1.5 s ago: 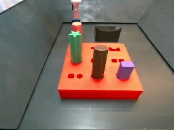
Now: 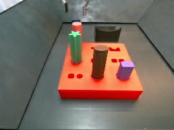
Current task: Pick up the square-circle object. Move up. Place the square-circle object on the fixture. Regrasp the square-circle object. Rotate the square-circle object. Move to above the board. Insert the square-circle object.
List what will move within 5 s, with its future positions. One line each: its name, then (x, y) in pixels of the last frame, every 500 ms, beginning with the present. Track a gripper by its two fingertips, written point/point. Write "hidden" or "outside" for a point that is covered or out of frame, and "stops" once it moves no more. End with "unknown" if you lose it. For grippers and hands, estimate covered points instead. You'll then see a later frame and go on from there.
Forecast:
blue two-pronged square-circle peg: (76, 28) (76, 28) (76, 28) (76, 25) (76, 18) (75, 10) (75, 6) hidden hidden hidden hidden
gripper: (84, 15)/(68, 13) (85, 14)/(67, 14) (84, 22)/(67, 21) (81, 29)/(71, 29) (80, 22)/(73, 22) (80, 11)/(72, 11) outside outside outside outside outside

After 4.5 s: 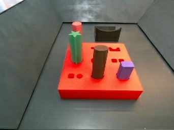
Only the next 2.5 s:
blue two-pronged square-circle peg: hidden hidden (72, 3) (78, 31) (81, 46) (75, 52)
gripper: outside outside outside (88, 35)/(69, 36) (92, 52)/(75, 53) (84, 55)/(69, 55)

